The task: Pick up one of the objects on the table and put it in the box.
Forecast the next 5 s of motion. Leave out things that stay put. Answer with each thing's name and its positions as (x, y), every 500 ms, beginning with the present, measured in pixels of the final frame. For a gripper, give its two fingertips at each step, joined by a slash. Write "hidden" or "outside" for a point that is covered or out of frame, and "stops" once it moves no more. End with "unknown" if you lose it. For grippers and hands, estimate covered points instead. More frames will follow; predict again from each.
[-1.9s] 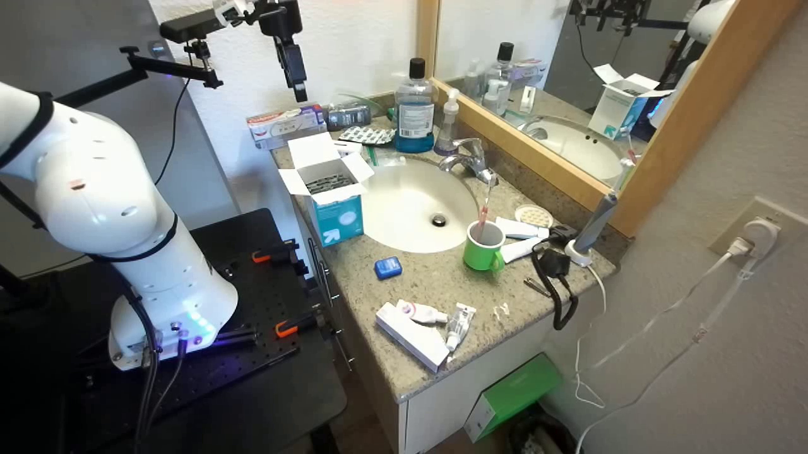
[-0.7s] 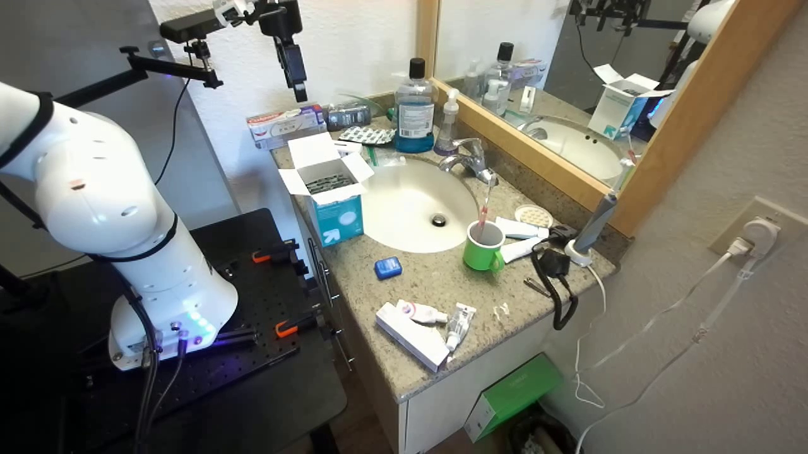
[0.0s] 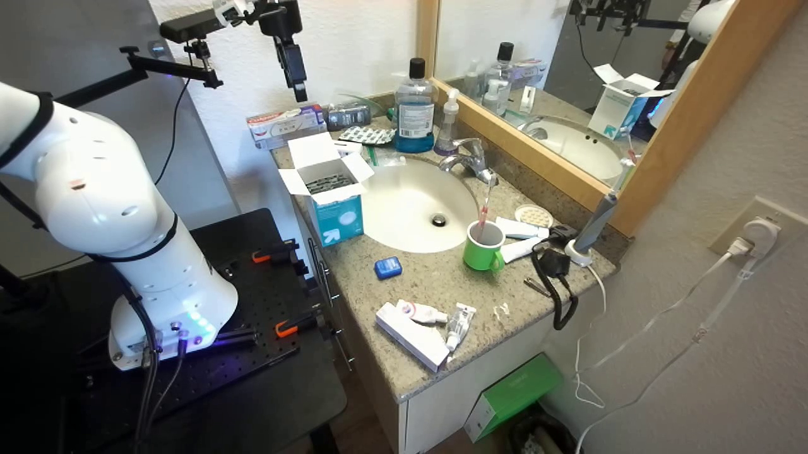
gripper: (304, 100)/(294, 87) (311, 106)/(299, 93) (327, 124)/(311, 109) (329, 136)/(309, 121) (336, 127)/(313, 114) (350, 117)/(326, 104) (361, 125)/(336, 112) (368, 127)/(343, 115) (376, 136)/(351, 123) (382, 134)/(358, 121) (387, 131)/(363, 118)

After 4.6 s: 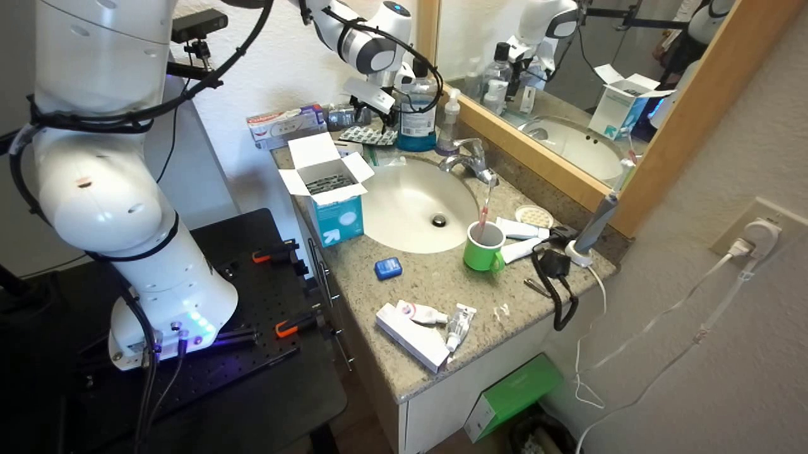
gripper: (383, 133)/(359, 120) (388, 131)/(364, 118) (395, 137)/(371, 124) (390, 132)/(365, 120) (380, 134)/(356, 121) (383, 135)/(360, 121) (391, 137)/(368, 124) (390, 148)/(366, 134) (390, 149)/(367, 135) (387, 148)/(368, 137) (378, 145)/(374, 142)

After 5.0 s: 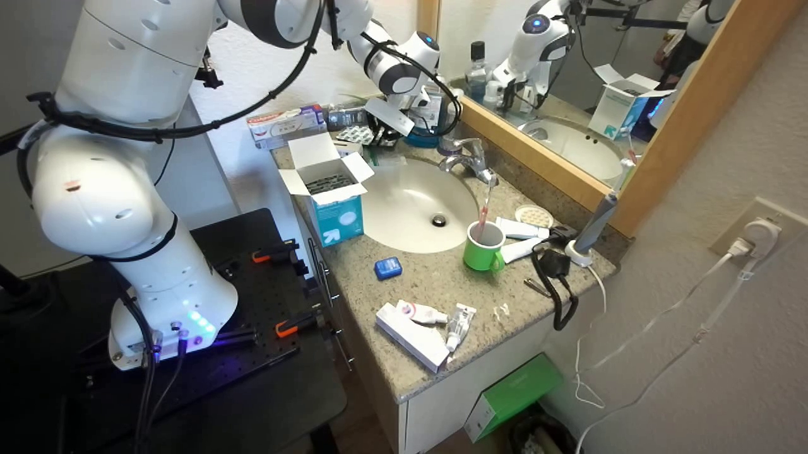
silver pill blister pack: (362, 135) (359, 131) (355, 127) (362, 107) (372, 79) (372, 61) (370, 54) (359, 76) (342, 100) (322, 119) (307, 132)
gripper: (378, 145)/(374, 142) (376, 140)/(375, 139) (372, 119)/(371, 119) (368, 102)/(367, 102) (371, 68)/(371, 68) (364, 39)/(364, 39) (353, 37)/(353, 37) (345, 60)/(345, 60) (314, 78)/(314, 78) (286, 102)/(286, 102) (282, 113)/(282, 113)

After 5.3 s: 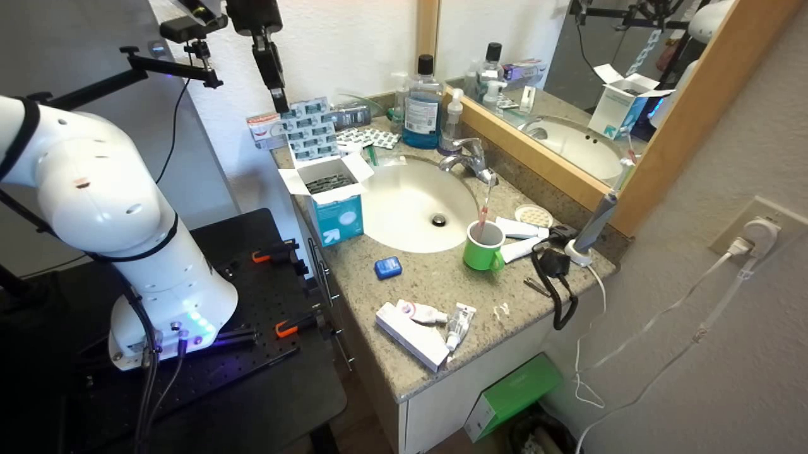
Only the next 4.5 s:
silver pill blister pack: (308, 130) (313, 137) (318, 144) (325, 156) (332, 167) (331, 171) stops
gripper: (285, 112)/(285, 112) (292, 121)/(292, 121) (299, 128)/(299, 128) (305, 137)/(305, 137) (319, 149)/(319, 149) (318, 153)/(314, 149) (304, 130)/(295, 121) (286, 99)/(279, 90) stops

